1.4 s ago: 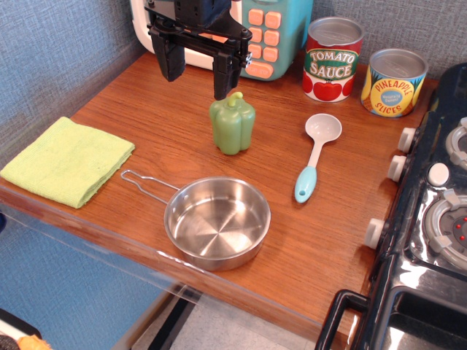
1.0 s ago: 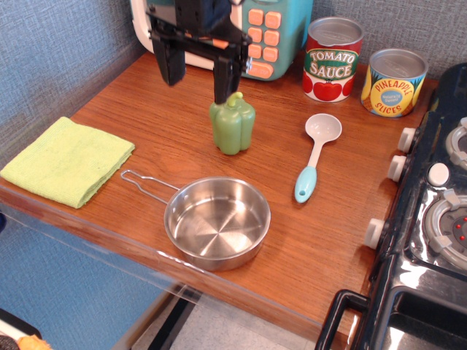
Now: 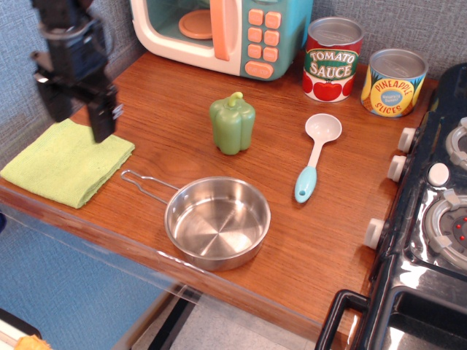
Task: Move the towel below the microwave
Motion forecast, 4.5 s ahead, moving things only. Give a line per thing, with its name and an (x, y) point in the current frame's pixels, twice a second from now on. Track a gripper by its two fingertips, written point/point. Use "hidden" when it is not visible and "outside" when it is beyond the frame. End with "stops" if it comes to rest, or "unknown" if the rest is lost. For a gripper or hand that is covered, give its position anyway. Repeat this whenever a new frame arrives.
yellow-green folded towel: (69, 161) (69, 161) (69, 161) (85, 144) (117, 122) (156, 108) (182, 105) (203, 103) stops
black robot gripper: (61, 120)/(101, 141) (33, 146)/(73, 167) (36, 166)/(73, 184) (55, 148)/(91, 164) (90, 125)/(125, 139) (132, 100)/(168, 113) (162, 78)/(201, 91) (182, 51)/(224, 64) (159, 50)/(202, 63) (140, 58)/(184, 71)

